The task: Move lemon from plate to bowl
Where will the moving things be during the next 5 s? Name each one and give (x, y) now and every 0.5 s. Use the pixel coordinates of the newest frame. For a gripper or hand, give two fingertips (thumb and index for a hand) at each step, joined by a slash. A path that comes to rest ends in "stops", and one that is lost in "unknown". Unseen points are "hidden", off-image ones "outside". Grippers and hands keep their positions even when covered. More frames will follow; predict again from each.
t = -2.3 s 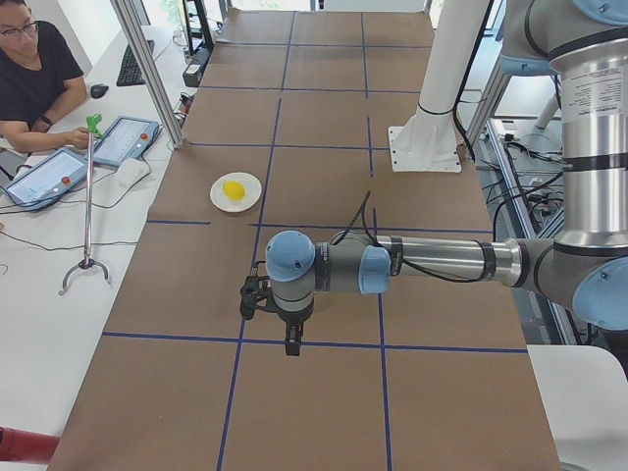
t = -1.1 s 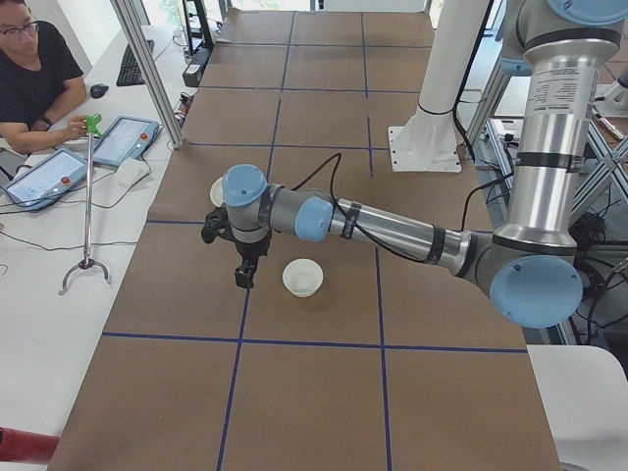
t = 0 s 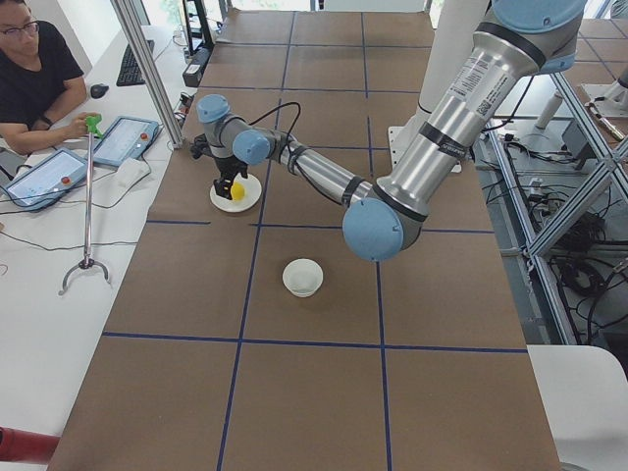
yellow lemon: (234, 190) (234, 190) (234, 190) (234, 190) (234, 190) (231, 191) (227, 191) (235, 202) (253, 221) (270, 239) (287, 256)
human hand: (88, 116)/(96, 120) (88, 121)/(95, 126) (88, 126)/(95, 133) (88, 128)/(94, 136) (88, 128)/(95, 136) (89, 127)/(97, 134) stops
robot's left gripper: (230, 199)/(244, 180) (226, 192)/(238, 173) (226, 191)/(238, 173) (226, 194)/(238, 176) (227, 200)/(238, 182) (230, 202)/(240, 185) (221, 199)/(228, 187) (227, 208)/(234, 195) (257, 243)/(262, 228) (284, 281)/(287, 264) (296, 281)/(296, 264)

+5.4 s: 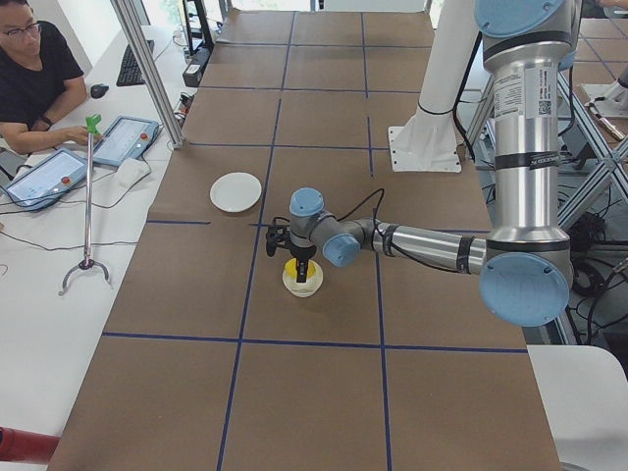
robot's left gripper: (300, 281)/(301, 265) (302, 284)/(305, 259) (288, 283)/(295, 258) (255, 297)/(269, 270) (268, 324)/(280, 292) (280, 345)/(291, 312) (286, 356)/(296, 321) (284, 356)/(292, 320) stops

